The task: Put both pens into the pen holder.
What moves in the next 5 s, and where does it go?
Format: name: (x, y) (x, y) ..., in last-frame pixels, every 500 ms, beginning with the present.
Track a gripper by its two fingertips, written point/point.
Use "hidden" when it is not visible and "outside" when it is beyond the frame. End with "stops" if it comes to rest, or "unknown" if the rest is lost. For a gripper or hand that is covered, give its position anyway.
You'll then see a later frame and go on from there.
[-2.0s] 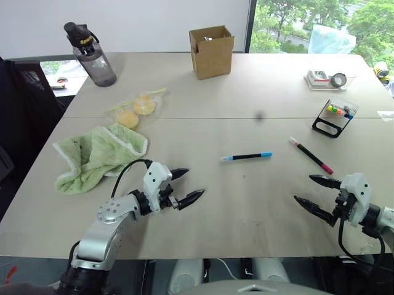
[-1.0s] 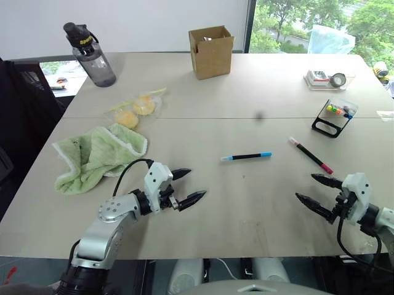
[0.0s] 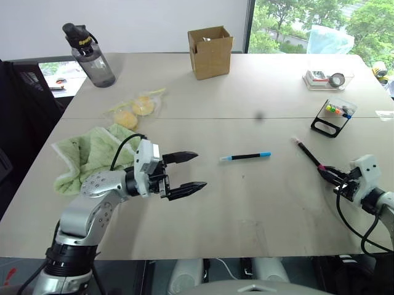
black pen with pink end: (311, 155) (290, 144) (265, 131) (249, 126) (233, 120) (235, 135) (236, 159) (237, 163) (267, 144) (338, 101) (344, 102)
left gripper: (198, 155)/(207, 183) (207, 132)/(219, 151) (219, 116)/(228, 125) (224, 106)/(230, 111) (229, 96)/(232, 96) (237, 114)/(239, 115) (247, 142)/(249, 145) (252, 145)/(253, 148) (250, 118)/(253, 139) (237, 85)/(252, 102) (233, 98)/(247, 114)
right gripper: (318, 168)/(322, 166) (298, 162)/(302, 159) (275, 152)/(279, 149) (261, 150)/(265, 146) (247, 147)/(252, 143) (245, 155)/(252, 144) (237, 161)/(246, 148) (229, 163)/(235, 155) (258, 141)/(263, 136) (331, 92)/(340, 88) (339, 90)/(347, 87)

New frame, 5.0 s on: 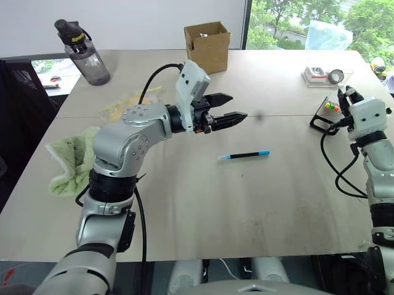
black pen with pink end: (344, 102) (340, 111) (339, 112) stops
black pen with blue end: (246, 157) (246, 157) (246, 156) (245, 156) (249, 150) (268, 134) (270, 133) (271, 133) (273, 132) (272, 133) (302, 111)
left gripper: (233, 98)/(247, 114) (237, 102)/(251, 119) (234, 123)/(243, 136) (230, 145)/(235, 152) (233, 155)/(233, 159) (244, 151)/(247, 154) (246, 152)/(249, 154) (247, 151)/(249, 154) (249, 149)/(251, 152) (239, 133)/(250, 147) (233, 111)/(243, 134)
right gripper: (339, 90)/(347, 87) (332, 93)/(352, 85) (323, 99)/(348, 90) (315, 105)/(344, 95) (300, 117)/(327, 113) (282, 125)/(288, 125) (275, 121)/(277, 119) (275, 121)/(277, 119) (278, 120)/(280, 118) (276, 122)/(278, 119) (298, 103)/(305, 100)

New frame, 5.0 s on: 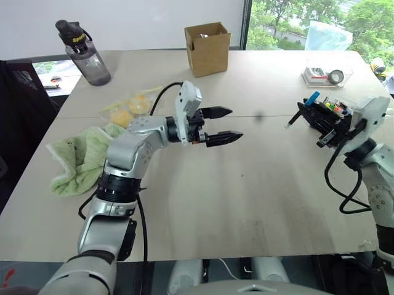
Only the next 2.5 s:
black pen with blue end: (302, 111) (338, 90) (342, 97) (342, 96) (336, 111) (336, 111)
left gripper: (233, 111)/(243, 134) (246, 99)/(260, 125) (252, 99)/(267, 125) (256, 96)/(273, 120) (256, 98)/(273, 120) (204, 133)/(219, 152)
right gripper: (298, 103)/(305, 100) (334, 78)/(342, 74) (338, 85)/(347, 82) (338, 84)/(347, 81) (325, 92)/(360, 79) (297, 140)/(318, 128)

